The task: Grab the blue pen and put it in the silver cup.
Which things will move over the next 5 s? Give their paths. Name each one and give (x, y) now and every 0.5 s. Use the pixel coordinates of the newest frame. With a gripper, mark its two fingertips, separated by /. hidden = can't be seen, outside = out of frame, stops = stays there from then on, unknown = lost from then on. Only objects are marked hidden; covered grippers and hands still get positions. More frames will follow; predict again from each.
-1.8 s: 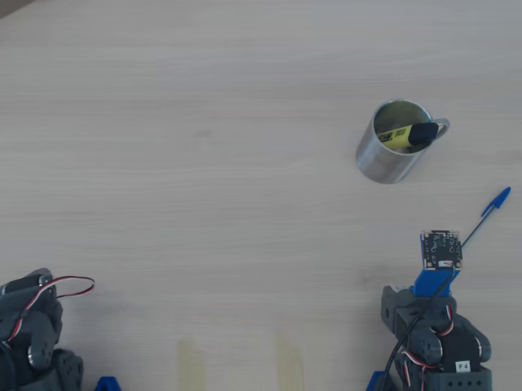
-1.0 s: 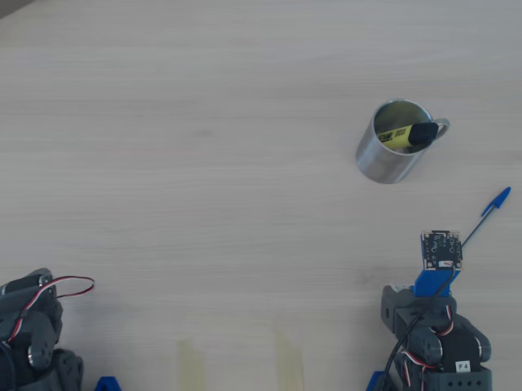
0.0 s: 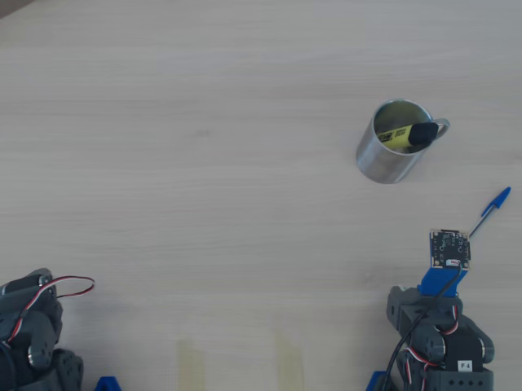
gripper: (402, 275)/(404, 277) (398, 259)/(400, 261) (399, 240)/(400, 242) (400, 242)/(411, 261) (407, 225)/(418, 246) (418, 210)/(428, 233) (428, 200)/(440, 229) (452, 190)/(460, 218) (464, 185)/(470, 213) (469, 192)/(474, 219) (470, 203)/(475, 231)

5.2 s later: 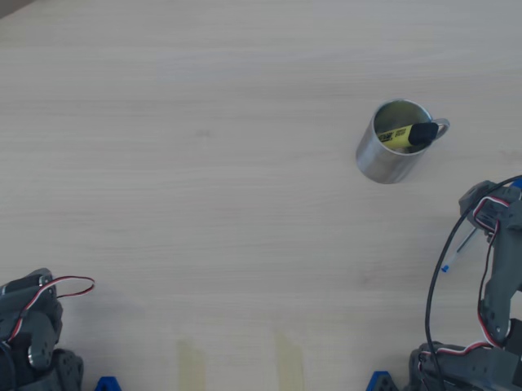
blue pen: (477, 228) (477, 228) (477, 228) (477, 228) (475, 224) (468, 219) (468, 219) (463, 217) (465, 203) (459, 180) (453, 157)
gripper: (472, 209)/(476, 237) (467, 214)/(471, 241) (461, 223)/(466, 249) (464, 219)/(467, 245) (466, 217)/(467, 225) (465, 218)/(465, 221) (466, 218)/(466, 221) (467, 212)/(468, 214) (470, 200)/(470, 203) (463, 167)/(464, 170) (460, 146)/(461, 148)

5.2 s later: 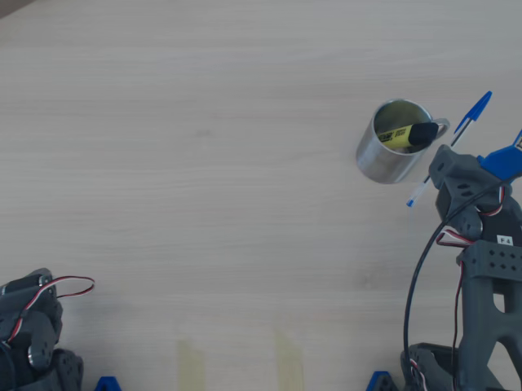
blue pen: (450, 148) (453, 119) (462, 89) (461, 89) (464, 91) (454, 95) (451, 87) (443, 86) (443, 95) (451, 106) (459, 117)
silver cup: (396, 142) (396, 142) (396, 142) (396, 142) (396, 142) (396, 142) (396, 142) (400, 142) (410, 145) (423, 151) (436, 155)
gripper: (454, 139)/(454, 141) (460, 109)/(460, 111) (463, 83)/(464, 85) (468, 85)/(469, 86) (469, 88)/(470, 90) (456, 96)/(457, 97) (456, 85)/(457, 86) (447, 87)/(448, 89) (454, 95)/(456, 96) (462, 113)/(463, 114) (459, 118)/(460, 120)

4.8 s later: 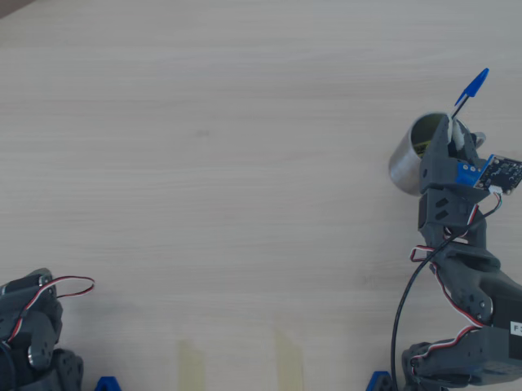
blue pen: (455, 112) (464, 123) (473, 134) stops
silver cup: (431, 154) (445, 158) (458, 161) stops
gripper: (462, 113)/(463, 114) (454, 120)/(458, 128) (454, 118)/(465, 134) (453, 112)/(465, 126) (455, 96)/(468, 109) (452, 93)/(467, 107) (451, 126)/(468, 142) (438, 159)/(455, 174) (417, 193)/(433, 209) (399, 229)/(416, 247) (383, 273)/(401, 291)

